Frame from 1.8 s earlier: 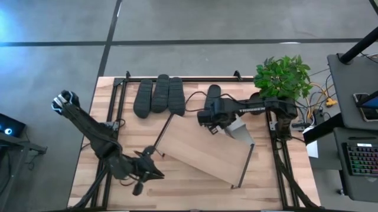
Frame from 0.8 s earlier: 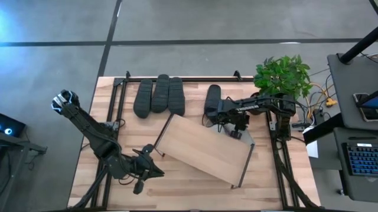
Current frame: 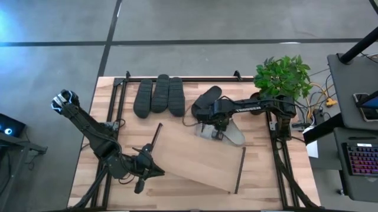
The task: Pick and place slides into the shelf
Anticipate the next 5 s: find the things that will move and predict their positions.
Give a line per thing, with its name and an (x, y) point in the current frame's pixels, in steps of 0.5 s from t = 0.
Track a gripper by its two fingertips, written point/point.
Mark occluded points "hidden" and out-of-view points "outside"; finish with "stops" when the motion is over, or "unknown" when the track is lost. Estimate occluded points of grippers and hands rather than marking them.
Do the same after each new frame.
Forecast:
wooden shelf with black frame: (198, 159) (197, 160) (197, 160) (197, 160) (197, 158) (198, 146) (197, 135) (198, 133) (204, 130) stops
light gray slide sandal: (228, 127) (226, 127) (226, 127) (226, 127) (226, 127) (227, 121) (228, 116) (228, 114) (229, 109) stops
robot's left gripper: (165, 172)/(165, 173) (165, 171)/(165, 172) (163, 170)/(163, 171) (163, 170)/(163, 171) (161, 173)/(161, 174) (158, 179)/(158, 180) (159, 178)/(159, 179) (157, 175)/(157, 176) (157, 175)/(157, 175) (157, 174)/(157, 175) (153, 170)/(153, 171)
robot's right gripper: (222, 127)/(223, 125) (223, 125)/(225, 124) (222, 174)/(223, 172) (222, 205)/(222, 202) (213, 195)/(213, 193) (219, 172)/(220, 170) (221, 161)/(223, 159) (226, 156)/(227, 154) (232, 148)/(233, 147) (215, 172)/(218, 169) (204, 171)/(211, 166)

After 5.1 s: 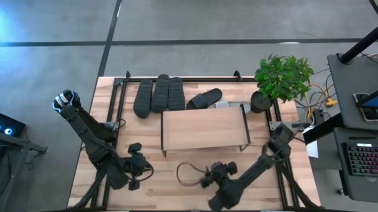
wooden shelf with black frame: (204, 130) (204, 130) (204, 127) (203, 125) (203, 124) (203, 124) (203, 124) (203, 124) (203, 124) (203, 120) (203, 120)
light gray slide sandal: hidden hidden hidden (209, 131) (206, 139) (197, 151) (191, 156) (190, 156) (189, 148) (187, 142) (187, 142)
robot's left gripper: (152, 168)/(152, 169) (148, 163)/(148, 164) (148, 163)/(148, 164) (148, 163)/(148, 164) (147, 162)/(147, 163) (147, 162)/(147, 163) (146, 164)/(146, 164) (149, 165)/(149, 166) stops
robot's right gripper: (206, 166)/(213, 162) (205, 148)/(213, 146) (203, 139)/(211, 137) (204, 138)/(207, 137) (201, 143)/(201, 143) (191, 156)/(191, 156) (181, 163)/(186, 161) (192, 167)/(196, 163) (189, 160)/(190, 159) (186, 153)/(187, 152) (188, 181)/(189, 180)

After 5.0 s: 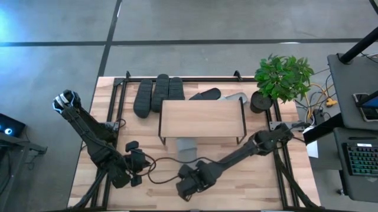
wooden shelf with black frame: (203, 120) (203, 120) (203, 120) (200, 126) (200, 130) stops
light gray slide sandal: (187, 142) (187, 140) hidden (190, 122) stops
robot's left gripper: (150, 164)/(150, 165) (150, 164)/(150, 165) (150, 164)/(150, 165) (150, 164)/(150, 165) (150, 164)/(150, 165) (150, 164)/(150, 165) (147, 161)/(147, 161) (142, 132)/(143, 133) (137, 125)/(138, 125) (137, 126)/(139, 126) (137, 130)/(139, 131)
robot's right gripper: (188, 181)/(189, 180) (187, 171)/(187, 170) (182, 151)/(183, 151) (180, 158)/(181, 157) (184, 165)/(184, 164) (183, 182)/(183, 181) (175, 154)/(176, 153) (195, 98)/(196, 98) (201, 84)/(203, 82) (201, 89)/(206, 87) (201, 93)/(206, 91)

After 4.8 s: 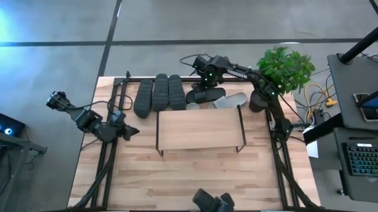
black slide sandal: (206, 95) (205, 94) (204, 94) (204, 86) (207, 74) (203, 77) (197, 82) (194, 103) (210, 117) (211, 122) (210, 127)
robot's left gripper: (137, 130)/(139, 131) (137, 130)/(139, 131) (136, 130)/(139, 131) (136, 129)/(139, 130) (136, 126)/(138, 128) (133, 121)/(135, 123) (134, 121)/(136, 124) (133, 121)/(135, 124) (133, 121)/(135, 124) (134, 124)/(135, 127) (134, 124)/(135, 127)
robot's right gripper: (201, 91)/(207, 89) (200, 94)/(205, 92) (200, 93)/(202, 92) (200, 87)/(200, 87) (200, 66)/(200, 66) (198, 74)/(198, 74) (190, 88)/(190, 88) (188, 97)/(188, 97) (205, 112)/(205, 112) (207, 117)/(207, 117) (206, 122)/(210, 124)

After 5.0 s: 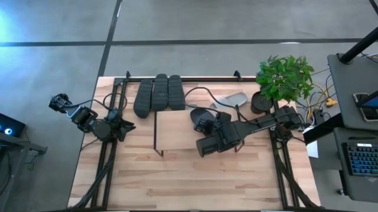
wooden shelf with black frame: (198, 130) (199, 130) (199, 130) (199, 130) (203, 129) (206, 128) stops
black slide sandal: (210, 127) (210, 127) (211, 128) (211, 129) (216, 127) (221, 125) (223, 124) (225, 124) (225, 124) (227, 123) (233, 124)
robot's right gripper: (206, 122)/(210, 124) (204, 134)/(210, 132) (190, 133)/(191, 133) (196, 130)/(196, 130) (198, 126)/(198, 126) (206, 119)/(206, 119) (208, 115)/(208, 115) (214, 112)/(214, 112) (205, 118)/(205, 118) (213, 118)/(213, 118) (218, 121)/(218, 120)

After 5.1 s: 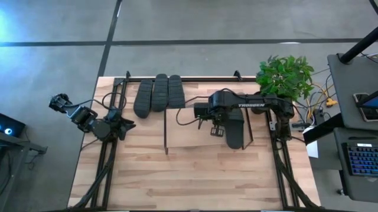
robot's right gripper: (220, 121)/(220, 121) (222, 118)/(222, 118) (205, 101)/(206, 99) (197, 90)/(202, 85) (206, 89)/(212, 87) (209, 97)/(214, 94) (218, 96)/(223, 94) (217, 98)/(223, 97) (217, 103)/(223, 102) (219, 107)/(221, 107) (218, 104)/(218, 104)

